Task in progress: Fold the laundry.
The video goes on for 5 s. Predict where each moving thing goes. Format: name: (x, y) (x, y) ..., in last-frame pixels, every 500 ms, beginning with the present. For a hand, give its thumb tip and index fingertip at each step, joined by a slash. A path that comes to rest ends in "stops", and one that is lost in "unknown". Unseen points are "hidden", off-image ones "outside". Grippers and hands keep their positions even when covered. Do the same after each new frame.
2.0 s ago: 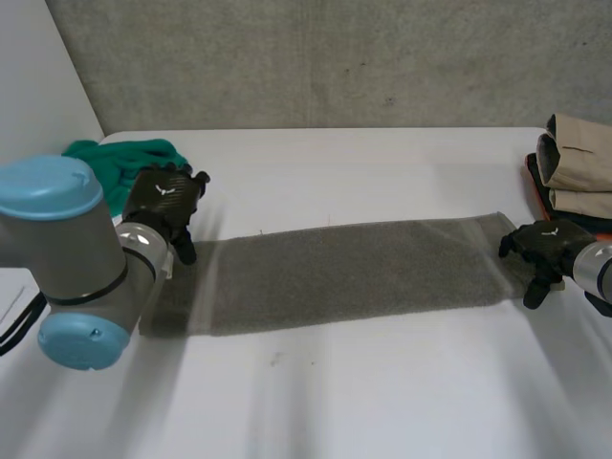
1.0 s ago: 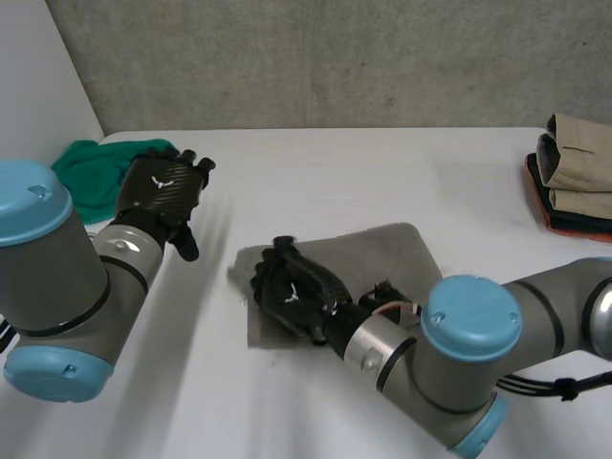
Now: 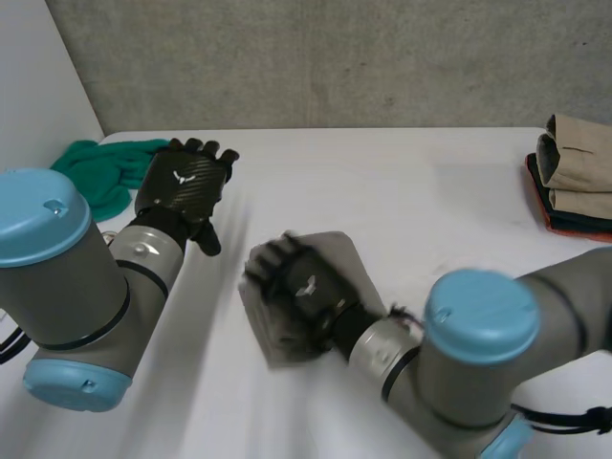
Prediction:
gray towel: (313, 296) (313, 301) (310, 298) (307, 289) (408, 192) (557, 137) (585, 154) stops
left robot hand: (214, 252)/(235, 155) (268, 305)/(273, 218) (286, 321)/(311, 234) (312, 287)/(385, 187) (334, 240)/(420, 120) (347, 225)/(422, 92) (358, 236)/(435, 101) (245, 110)/(307, 40) (128, 124)/(150, 88) (116, 171)/(118, 112) (138, 137)/(137, 56)
right robot hand: (283, 341)/(248, 273) (361, 309)/(334, 229) (347, 318)/(325, 261) (321, 303)/(304, 268) (420, 180)/(405, 153) outside outside outside (447, 281)/(414, 198) (449, 283)/(416, 199) (452, 287)/(420, 202)

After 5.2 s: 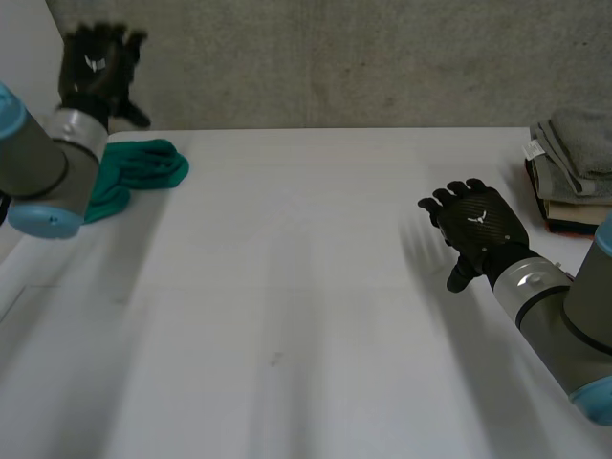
green towel: (108, 178) (108, 178) (108, 178) (108, 178) (108, 178) (109, 175) (157, 192) (255, 256) (281, 306) (277, 298) (270, 274)
left robot hand: (146, 124)/(143, 35) (113, 189)/(110, 154) (126, 151)/(125, 83) (120, 165)/(121, 108) (114, 193)/(117, 160) (117, 191)/(121, 162) (187, 194)/(196, 164) (288, 200)/(307, 144) (226, 200)/(244, 125) (187, 214)/(204, 169) (187, 169)/(201, 138)
right robot hand: (453, 288)/(422, 203) (451, 288)/(421, 204) (451, 289)/(420, 205) (453, 292)/(420, 209) (453, 296)/(419, 216) (452, 299)/(417, 219) (461, 292)/(430, 211) (473, 285)/(447, 203) (430, 319)/(398, 236) (380, 333)/(344, 252) (412, 267)/(395, 196)

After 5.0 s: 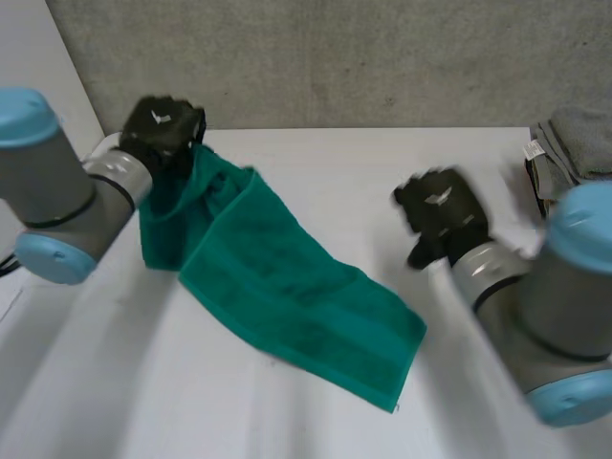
green towel: (270, 273) (278, 261) (287, 249) (320, 271) (346, 290) (348, 288) (346, 279) (348, 252) (318, 120) (309, 130) (328, 242)
left robot hand: (187, 167)/(201, 137) (191, 177)/(208, 141) (195, 186)/(215, 145) (192, 243)/(210, 180) (194, 304)/(208, 225) (209, 356)/(221, 291) (203, 299)/(212, 263) (155, 210)/(164, 190) outside (163, 220)/(174, 191) (146, 269)/(168, 231)
right robot hand: (413, 264)/(397, 194) (383, 242)/(371, 188) (354, 220)/(345, 182) (394, 250)/(377, 183) (425, 293)/(401, 208) (417, 360)/(398, 302) (418, 314)/(403, 272) (512, 227)/(489, 200) outside (479, 218)/(462, 191) (512, 266)/(481, 231)

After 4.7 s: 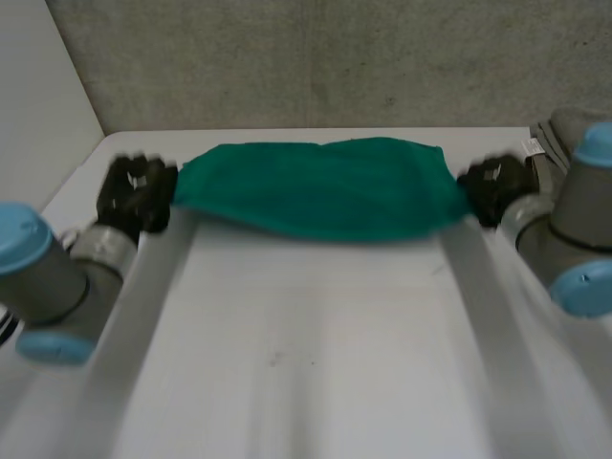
green towel: (321, 188) (332, 278) (339, 295) (332, 291) (352, 312) (338, 256) (342, 267) (401, 272) (340, 276) (316, 280) (309, 284)
left robot hand: (163, 220)/(174, 191) (135, 302)/(164, 258) (147, 292)/(176, 249) (152, 290)/(177, 251) (137, 384)/(173, 337) (185, 210)/(200, 175) (193, 239)/(212, 154) (193, 247)/(214, 156) (191, 252)/(213, 156) (199, 249)/(222, 150) (211, 245)/(236, 144)
right robot hand: (479, 218)/(462, 191) (534, 299)/(494, 258) (513, 380)/(470, 296) (514, 374)/(491, 324) (595, 371)/(549, 327) (483, 212)/(467, 184) (513, 297)/(486, 232) (595, 258)/(588, 222) (314, 276)/(305, 260) (302, 271)/(282, 241) (364, 263)/(332, 213)

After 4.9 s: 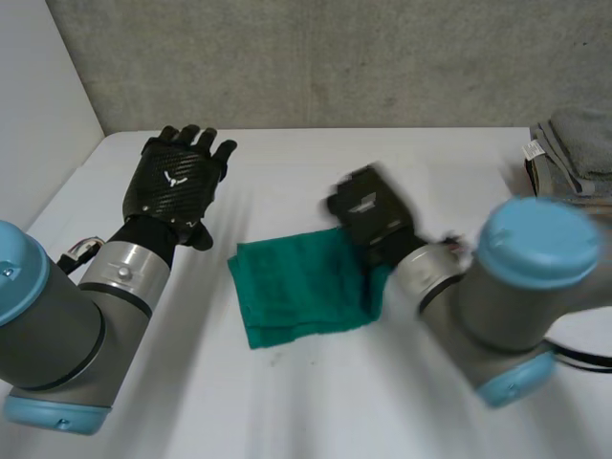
green towel: (311, 284) (301, 286) (292, 287) (303, 271) (400, 182) (497, 93) (563, 56) (584, 96) (600, 127) stops
left robot hand: (208, 246)/(232, 144) (223, 244)/(249, 144) (238, 242)/(266, 143) (254, 238)/(286, 138) (273, 225)/(323, 113) (292, 212)/(359, 89) (313, 203)/(392, 67) (338, 197)/(420, 48) (297, 177)/(364, 27) (50, 151)/(52, 46) (39, 302)/(51, 228)
right robot hand: (365, 260)/(335, 212) (358, 274)/(323, 216) (352, 288)/(311, 220) (364, 282)/(322, 209) (452, 194)/(424, 136) (540, 105)/(527, 63) (593, 53)/(588, 19) outside outside (503, 138)/(498, 33) (470, 250)/(444, 163)

